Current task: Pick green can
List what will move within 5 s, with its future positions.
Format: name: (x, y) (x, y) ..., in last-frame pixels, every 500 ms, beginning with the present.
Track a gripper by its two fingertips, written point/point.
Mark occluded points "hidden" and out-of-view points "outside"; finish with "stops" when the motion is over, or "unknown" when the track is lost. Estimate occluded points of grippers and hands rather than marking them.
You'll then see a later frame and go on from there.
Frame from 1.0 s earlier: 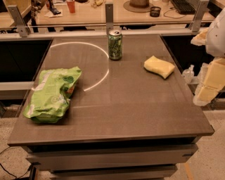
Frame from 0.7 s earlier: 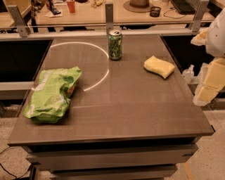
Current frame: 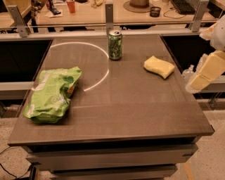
robot gripper: (190, 89)/(201, 36) (183, 79)/(211, 35) (175, 75)/(206, 35) (169, 72)/(198, 32) (165, 71)/(190, 33) (159, 67)/(182, 32) (156, 66)/(178, 32) (146, 64)/(167, 32) (136, 63)/(157, 34) (128, 61)/(149, 35) (120, 59)/(141, 36)

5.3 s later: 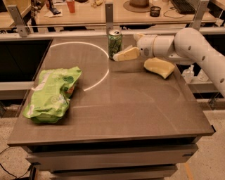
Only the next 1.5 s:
robot gripper: (115, 58)/(135, 36) (109, 54)/(126, 35) (107, 50)/(120, 36) (107, 47)/(117, 37)

